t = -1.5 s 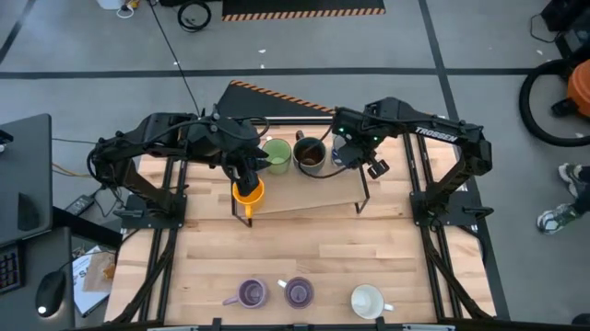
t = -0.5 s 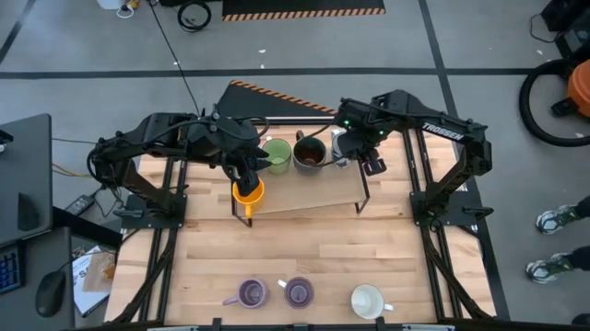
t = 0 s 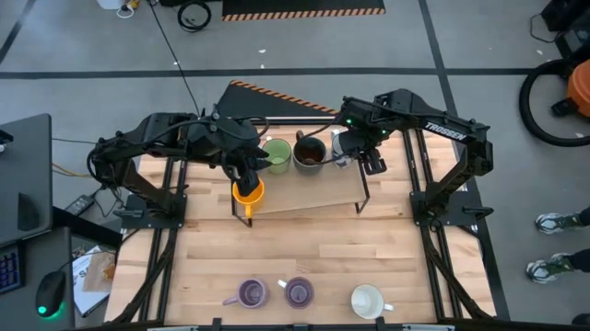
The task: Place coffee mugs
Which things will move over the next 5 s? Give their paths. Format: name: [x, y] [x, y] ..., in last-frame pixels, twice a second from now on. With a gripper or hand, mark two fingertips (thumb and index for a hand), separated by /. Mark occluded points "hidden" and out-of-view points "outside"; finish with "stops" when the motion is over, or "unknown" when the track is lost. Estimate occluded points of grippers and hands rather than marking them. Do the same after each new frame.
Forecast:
hand on the left: outside outside [512, 113]/[516, 126] [421, 74]/[425, 84] outside outside outside outside outside outside outside
robot's right gripper: [355, 160]/[351, 149] [357, 160]/[353, 148] [359, 156]/[357, 145] [360, 156]/[357, 144] [364, 157]/[362, 145] [371, 160]/[371, 147] [370, 163]/[370, 150] [370, 167]/[369, 154] [368, 169]/[368, 157] [368, 175]/[368, 162] [359, 199]/[358, 185]

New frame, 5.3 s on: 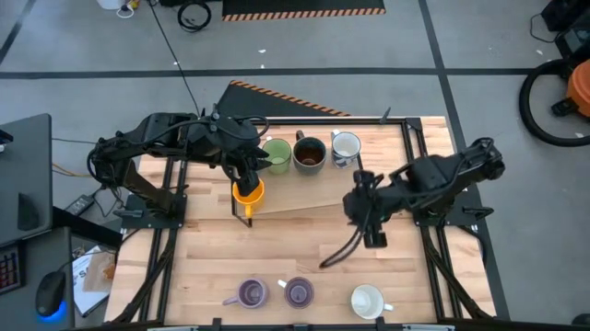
pale blue mug with white interior: [369, 302] [369, 302] [369, 302] [369, 302] [369, 302] [368, 302] [365, 295] [357, 262] [350, 214] [350, 189] [352, 186]
robot's left gripper: [269, 156]/[272, 163] [273, 154]/[275, 162] [277, 152]/[280, 159] [277, 152]/[280, 159] [275, 148]/[278, 155] stops
robot's right gripper: [348, 223]/[347, 209] [346, 258]/[345, 244] [362, 295]/[356, 281] [357, 301]/[348, 290] [358, 310]/[348, 300] [356, 304]/[349, 298] [350, 295]/[349, 294] [351, 248]/[351, 246] [350, 194]/[350, 191] [349, 172]/[349, 170] [351, 172]/[351, 169]

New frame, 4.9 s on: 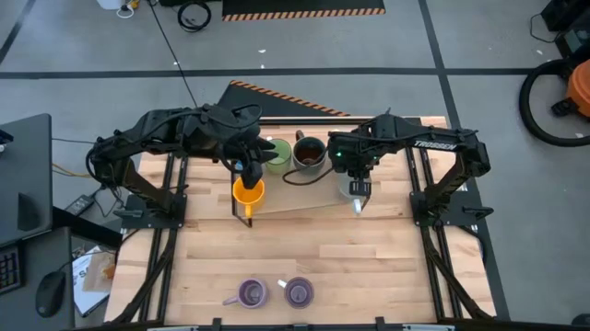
robot's right gripper: [351, 173]/[351, 170] [352, 166]/[352, 162] [350, 163]/[351, 158] [350, 163]/[351, 158] [350, 165]/[351, 161] [354, 163]/[354, 159] stops

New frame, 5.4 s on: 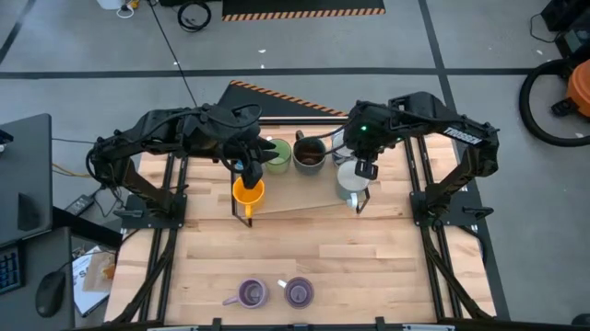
robot's right gripper: [352, 155]/[353, 150] [351, 168]/[351, 163] [347, 182]/[347, 177] [347, 184]/[348, 179] [345, 183]/[345, 178] [344, 185]/[345, 180] [343, 185]/[344, 180] [343, 185]/[344, 180] stops

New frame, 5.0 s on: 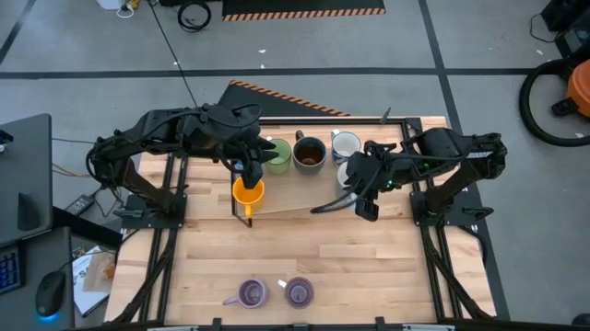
robot's right gripper: [344, 189]/[345, 184] [347, 202]/[347, 197] [350, 203]/[350, 197] [350, 203]/[350, 198] [349, 206]/[349, 200] stops

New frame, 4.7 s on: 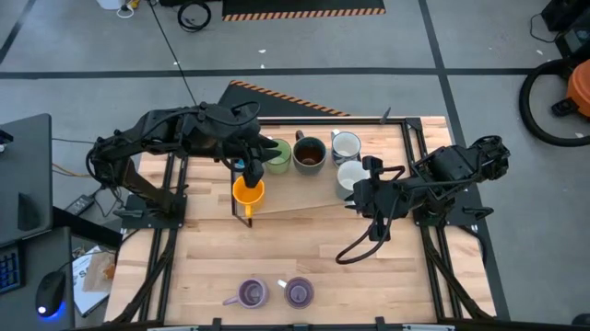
robot's left gripper: [279, 145]/[281, 152] [279, 145]/[281, 152] [279, 145]/[281, 152] [279, 145]/[281, 152] [279, 145]/[281, 152] [278, 145]/[281, 152] [279, 145]/[281, 152] [279, 145]/[281, 152] [284, 148]/[286, 155] [246, 243]/[245, 250] [227, 307]/[224, 317]
robot's right gripper: [346, 207]/[346, 201] [346, 207]/[346, 201] [346, 207]/[346, 201] [346, 207]/[346, 201] [346, 207]/[346, 201] [346, 207]/[346, 201] [346, 207]/[346, 201] [331, 233]/[330, 227] [325, 252]/[324, 247] [354, 218]/[353, 213] [357, 204]/[357, 199]

